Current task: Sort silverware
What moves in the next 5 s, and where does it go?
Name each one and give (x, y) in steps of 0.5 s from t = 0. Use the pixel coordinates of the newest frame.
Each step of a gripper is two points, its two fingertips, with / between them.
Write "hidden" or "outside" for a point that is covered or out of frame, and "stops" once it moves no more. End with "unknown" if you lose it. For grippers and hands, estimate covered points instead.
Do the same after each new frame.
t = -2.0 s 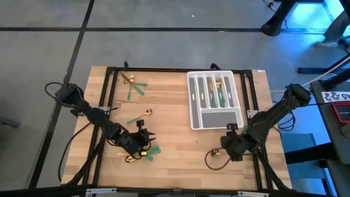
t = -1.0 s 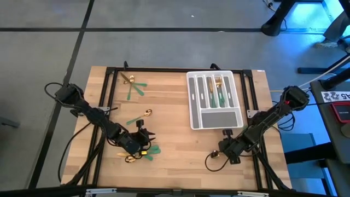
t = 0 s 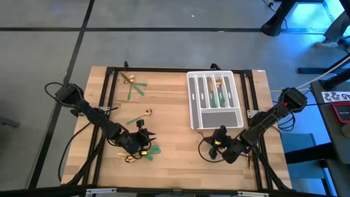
green-handled gold spoon: (207, 140) (206, 124) (205, 109) (204, 94) stops
robot's right gripper: (203, 138)/(203, 138) (203, 100)/(203, 100) (203, 84)/(203, 84) (201, 91)/(201, 91) (200, 91)/(202, 91) (204, 108)/(206, 105) (231, 156)/(231, 155) (247, 163)/(247, 163) (240, 165)/(240, 165) (208, 161)/(208, 161) (239, 160)/(239, 160)

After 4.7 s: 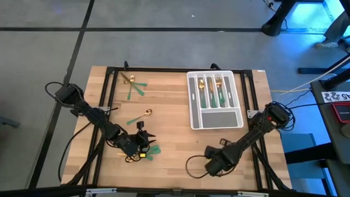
green-handled gold knife: hidden hidden hidden hidden hidden (203, 149) (205, 149) (208, 148) (205, 149) (199, 150) (192, 152)
robot's left gripper: (156, 137)/(156, 140) (156, 137)/(156, 140) (156, 137)/(157, 140) (156, 137)/(157, 140) (156, 137)/(157, 140) (157, 137)/(157, 140) (157, 137)/(157, 140) (159, 134)/(159, 137) (159, 139)/(159, 143) (169, 148)/(168, 153) (176, 147)/(173, 154)
robot's right gripper: (219, 159)/(219, 158) (240, 163)/(240, 163) (224, 165)/(224, 165) (225, 155)/(225, 154) (225, 152)/(225, 152) (202, 155)/(202, 155) (198, 147)/(198, 145) (202, 151)/(202, 144) (201, 148)/(201, 145) (190, 152)/(191, 150) (184, 152)/(185, 150)

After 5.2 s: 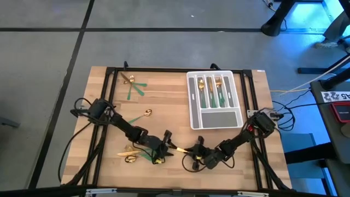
robot's left gripper: (177, 147)/(174, 154) (178, 145)/(176, 149) (178, 146)/(176, 150) (177, 149)/(175, 152) (177, 149)/(176, 152) (180, 144)/(177, 150) (179, 140)/(176, 146) (180, 145)/(178, 150) (179, 147)/(178, 150) (179, 149)/(178, 150) (179, 150)/(178, 151)
robot's right gripper: (183, 151)/(184, 149) (182, 153)/(183, 151) (181, 149)/(182, 144) (187, 155)/(190, 147) (193, 150)/(194, 148) (194, 150)/(195, 148) (194, 150)/(195, 148) (194, 150)/(194, 149) (193, 150)/(194, 149) (193, 151)/(195, 147) (190, 153)/(193, 148)

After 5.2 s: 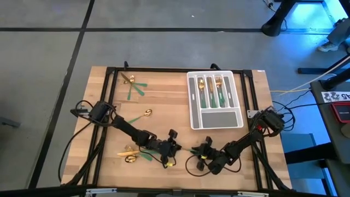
green-handled gold knife: (185, 149) (187, 146) (194, 137) (201, 117) (209, 97) (211, 92) stops
green-handled gold knife: (139, 153) (139, 153) (139, 153) (139, 153) (139, 153) (139, 153) (139, 153) (139, 153) (139, 149) (138, 144) (140, 143)
green-handled gold fork: (139, 153) (139, 153) (139, 153) hidden hidden hidden hidden (139, 153) (138, 150) (137, 147) (136, 146)
robot's left gripper: (178, 150)/(178, 151) (176, 146)/(174, 150) (164, 136)/(164, 139) (160, 139)/(160, 141) (156, 136)/(156, 138) (157, 137)/(157, 140) (158, 138)/(158, 140) (155, 138)/(156, 140) (141, 158)/(141, 160) (144, 142)/(145, 144) (144, 143)/(144, 145)
robot's right gripper: (191, 153)/(192, 150) (191, 153)/(191, 152) (198, 141)/(198, 140) (211, 97)/(212, 97) (216, 94)/(216, 94) (212, 95)/(213, 95) (208, 92)/(213, 90) (183, 131)/(186, 126) (169, 147)/(170, 142) (164, 150)/(166, 145) (164, 150)/(166, 145)

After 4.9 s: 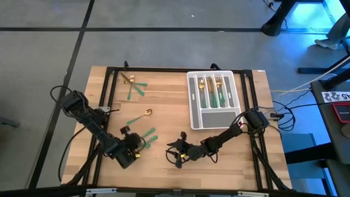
green-handled gold knife: (138, 141) (147, 147) (149, 143) (150, 141) (153, 140) (156, 138) (158, 137) (158, 138) (160, 139) (163, 140) (164, 140)
green-handled gold spoon: (142, 146) (144, 151) (144, 151) (144, 151) (145, 150) (147, 147) (149, 144) (149, 144) (150, 147) (151, 152) (149, 157)
green-handled gold fork: (136, 144) (138, 150) (138, 148) (139, 146) (143, 145) (147, 142) (150, 140) (151, 140) (154, 141) (158, 143) (159, 142)
robot's left gripper: (140, 139)/(141, 141) (149, 148)/(149, 151) (149, 137)/(150, 139) (138, 149)/(138, 151) (150, 145)/(150, 147) (153, 148)/(153, 150) (157, 142)/(157, 142) (153, 151)/(153, 151) (157, 151)/(157, 151) (158, 154)/(158, 154) (156, 158)/(156, 158)

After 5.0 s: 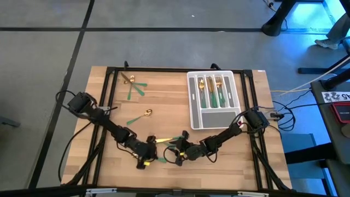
green-handled gold knife: (164, 140) (166, 141) (173, 138) (176, 137) (176, 135) (176, 135) (175, 135) (179, 134) stops
green-handled gold fork: (159, 142) (163, 143) (165, 136) (166, 134) (166, 134) (166, 134) (166, 134) hidden hidden (171, 139) (172, 135)
robot's left gripper: (156, 158)/(156, 158) (157, 154)/(157, 154) (150, 143)/(150, 143) (149, 138)/(149, 138) (153, 144)/(153, 144) (147, 138)/(147, 138) (153, 134)/(153, 134) (155, 137)/(155, 141) (157, 132)/(156, 138) (156, 138)/(156, 139) (155, 136)/(155, 136)
robot's right gripper: (166, 147)/(168, 142) (167, 142)/(167, 137) (170, 138)/(171, 136) (171, 135)/(172, 134) (171, 134)/(173, 131) (160, 134)/(162, 128) (163, 141)/(166, 134) (168, 140)/(168, 139) (169, 142)/(169, 142) (168, 141)/(168, 140) (175, 146)/(176, 138)

